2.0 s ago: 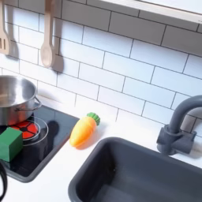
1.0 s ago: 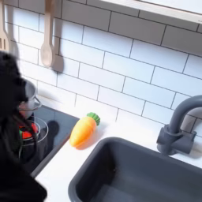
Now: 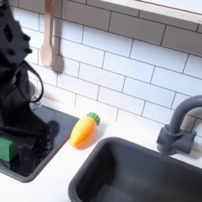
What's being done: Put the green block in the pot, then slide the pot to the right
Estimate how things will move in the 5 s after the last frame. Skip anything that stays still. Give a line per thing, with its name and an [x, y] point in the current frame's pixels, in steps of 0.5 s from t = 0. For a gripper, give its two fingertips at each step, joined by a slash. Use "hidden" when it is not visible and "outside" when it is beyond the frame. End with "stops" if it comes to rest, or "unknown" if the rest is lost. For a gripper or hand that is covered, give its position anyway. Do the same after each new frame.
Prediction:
black robot gripper: [25, 173]/[0, 158] [36, 149]/[2, 135] [35, 133]/[1, 120] [28, 124]/[0, 111] [23, 126]/[0, 115] [23, 133]/[0, 122] [22, 144]/[0, 133] [22, 152]/[0, 140] [21, 155]/[0, 143] [19, 155]/[0, 145] [20, 152]/[0, 143]

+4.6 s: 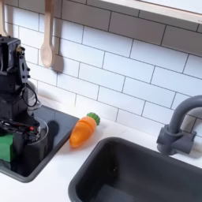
green block: [8, 145] [9, 142] [9, 134] [8, 116] [7, 98] [5, 88] [4, 83] [3, 84] [2, 90] [2, 96] [2, 100]
black robot gripper: [18, 155]/[0, 146] [20, 151]/[0, 142] [21, 142]/[0, 133] [21, 123]/[0, 115] [21, 104]/[0, 97] [19, 93]/[0, 86] [16, 87]/[0, 81] [16, 85]/[0, 78] [17, 83]/[0, 76] [18, 82]/[0, 74] [18, 83]/[0, 75]

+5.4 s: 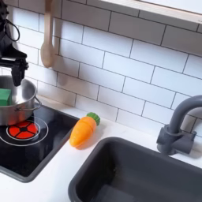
green block: [2, 100] [2, 100] [2, 100] [2, 100] [2, 100] [6, 101] [15, 104] [25, 107] [33, 110] [39, 114] [44, 116]
steel pot: [6, 100] [6, 100] [6, 100] [6, 100] [6, 100] [10, 102] [18, 105] [27, 108] [34, 111] [41, 115] [45, 117]
black robot gripper: [17, 86]/[0, 77] [16, 93]/[0, 84] [21, 100]/[0, 91] [20, 103]/[0, 94] [20, 105]/[0, 97] [24, 108]/[1, 101] [32, 111]/[6, 104] [42, 114]/[16, 108] [49, 118]/[24, 111] [55, 121]/[30, 115] [59, 124]/[34, 117]

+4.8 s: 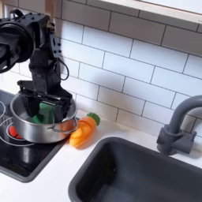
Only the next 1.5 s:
green block: [43, 116] [46, 117] [47, 118] [47, 118]
steel pot: [44, 117] [47, 118] [48, 120] [48, 120]
black robot gripper: [58, 123]/[33, 116] [61, 125]/[35, 119] [62, 126]/[35, 119] [65, 120]/[38, 110]

